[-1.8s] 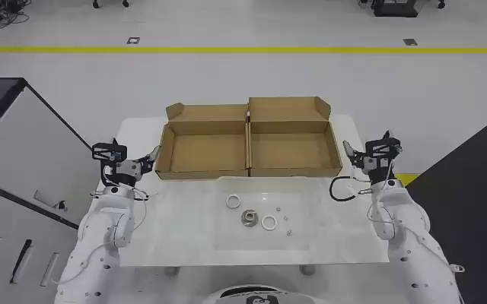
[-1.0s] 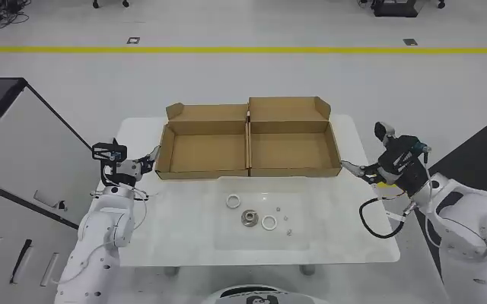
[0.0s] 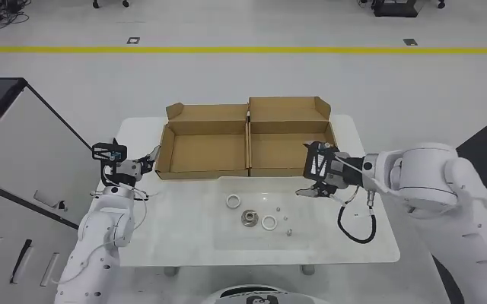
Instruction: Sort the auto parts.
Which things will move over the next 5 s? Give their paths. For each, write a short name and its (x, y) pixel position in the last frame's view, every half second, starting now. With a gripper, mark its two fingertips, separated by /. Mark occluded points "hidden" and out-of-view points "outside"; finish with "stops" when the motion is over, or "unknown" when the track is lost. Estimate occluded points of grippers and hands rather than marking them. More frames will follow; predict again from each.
robot's right gripper: (297, 196)/(309, 143) (294, 214)/(297, 162) (296, 229)/(294, 180) (298, 231)/(295, 185) (296, 232)/(292, 186) (298, 232)/(295, 186) (297, 237)/(292, 190) (295, 234)/(289, 196) (289, 232)/(287, 211) (290, 235)/(288, 215) (292, 237)/(290, 216)

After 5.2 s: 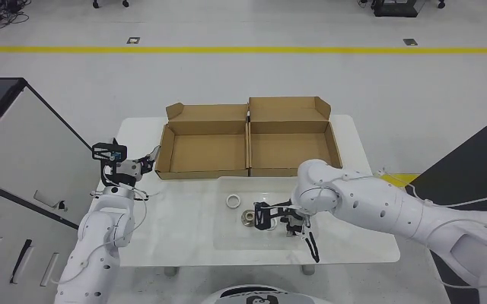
small silver bolt: (289, 233) (288, 232) (287, 229) (285, 218) (283, 206) (262, 192) (247, 186) (249, 185) (284, 193) (349, 202) (407, 181)
robot's right gripper: (291, 237)/(289, 217) (289, 236)/(289, 220) (287, 227)/(287, 227) (293, 206)/(293, 206) (291, 204)/(291, 203) (260, 185)/(260, 185) (248, 178)/(248, 178) (248, 178)/(248, 177) (276, 181)/(275, 181) (312, 188)/(311, 188) (366, 179)/(364, 179)

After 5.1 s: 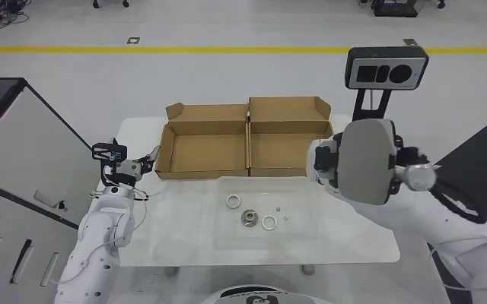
small silver bolt: (419, 177) (403, 138) (298, 136) (393, 134) (333, 142) (342, 142) (372, 138) (345, 125) (300, 105) (255, 85) (275, 102)
robot's right gripper: (386, 166)/(384, 166) (377, 133)/(375, 133) (291, 130)/(290, 130) (369, 129)/(367, 129) (297, 135)/(296, 135) (347, 135)/(346, 135) (352, 133)/(350, 133) (332, 122)/(330, 122) (292, 91)/(292, 91) (262, 84)/(262, 84) (279, 100)/(279, 100)

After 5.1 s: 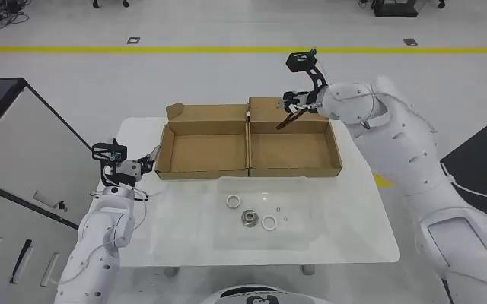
small silver bolt: (279, 106) (295, 117) hidden (311, 139) (312, 146) (311, 151) (310, 151) (310, 150) hidden hidden hidden
robot's right gripper: (283, 104)/(284, 104) (298, 116)/(299, 116) (307, 122)/(308, 122) (315, 137)/(315, 137) (317, 144)/(317, 144) (314, 149)/(314, 149) (295, 142)/(327, 141) (286, 133)/(323, 122) (284, 157)/(316, 132) (275, 190)/(295, 153) (273, 195)/(291, 156)

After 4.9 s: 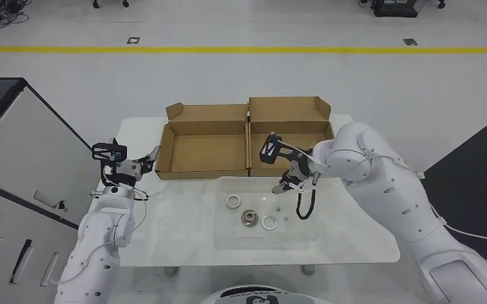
robot's right gripper: (273, 195)/(291, 156) (275, 219)/(286, 174) (291, 235)/(294, 187) (291, 236)/(290, 194) (287, 231)/(288, 203) (287, 228)/(288, 207) (289, 227)/(290, 208) (289, 227)/(290, 211) (288, 226)/(289, 212) (286, 226)/(287, 211) (287, 218)/(287, 217)

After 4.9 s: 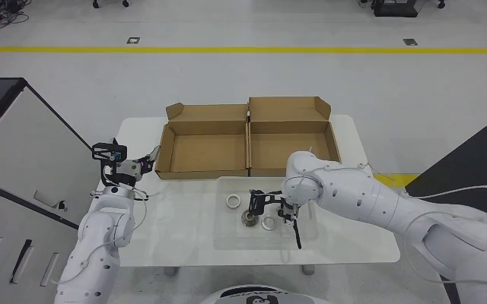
small silver nut: hidden hidden (279, 217) (281, 182) (287, 169) (295, 163) (309, 153) (294, 136) (350, 118) (368, 112) (316, 122)
robot's right gripper: (287, 218)/(287, 217) (280, 214)/(280, 213) (283, 211)/(283, 211) (285, 177)/(285, 177) (270, 173)/(270, 173) (289, 157)/(288, 157) (334, 156)/(333, 155) (301, 137)/(300, 137) (318, 132)/(317, 132) (377, 113)/(376, 113) (302, 129)/(301, 129)

